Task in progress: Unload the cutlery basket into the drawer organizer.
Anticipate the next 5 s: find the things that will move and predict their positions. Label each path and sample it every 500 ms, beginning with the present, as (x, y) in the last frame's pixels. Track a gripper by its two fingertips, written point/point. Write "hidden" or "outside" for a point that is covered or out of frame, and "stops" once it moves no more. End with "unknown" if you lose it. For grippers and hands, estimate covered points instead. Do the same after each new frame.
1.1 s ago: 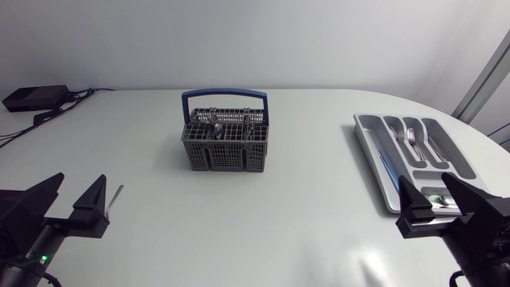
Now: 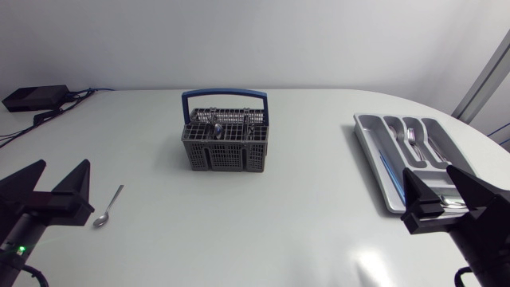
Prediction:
robot's left gripper: (50, 166)/(98, 167) (66, 140)/(112, 139) (102, 127)/(144, 130) (128, 120)/(167, 124) (162, 125)/(196, 129) (193, 124)/(221, 127) (207, 128)/(232, 132) (210, 131)/(233, 134) (210, 130)/(234, 134) (212, 132)/(235, 136) (213, 128)/(236, 130)
robot's right gripper: (400, 171)/(447, 169) (403, 137)/(450, 137) (385, 120)/(431, 118) (351, 113)/(389, 111) (322, 111)/(352, 118) (298, 109)/(327, 113) (284, 121)/(312, 123) (282, 122)/(310, 123) (282, 129)/(310, 130) (282, 135)/(309, 135) (280, 140)/(308, 139)

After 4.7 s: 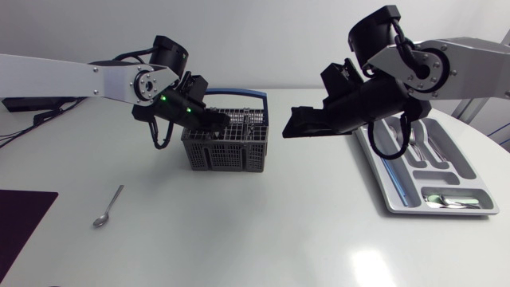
small metal spoon: (219, 139) (217, 129) (215, 116) (231, 125) (258, 154) (269, 171) (270, 179) (273, 181) (278, 184) (301, 187) (330, 187)
robot's left gripper: (211, 131)/(235, 135) (210, 123)/(234, 125) (198, 99)/(224, 100) (217, 114)/(245, 121) (241, 142)/(266, 152) (252, 168)/(275, 179) (256, 173)/(279, 186) (255, 173)/(279, 186) (248, 156)/(272, 162) (215, 124)/(242, 120) (205, 134)/(232, 126)
robot's right gripper: (281, 137)/(309, 136) (280, 143)/(308, 141) (281, 142)/(309, 139) (282, 169)/(305, 145) (272, 188)/(289, 153) (266, 198)/(277, 163) (264, 187)/(268, 173) (265, 185)/(266, 183) (267, 188)/(267, 188) (292, 199)/(292, 199) (347, 192)/(347, 192)

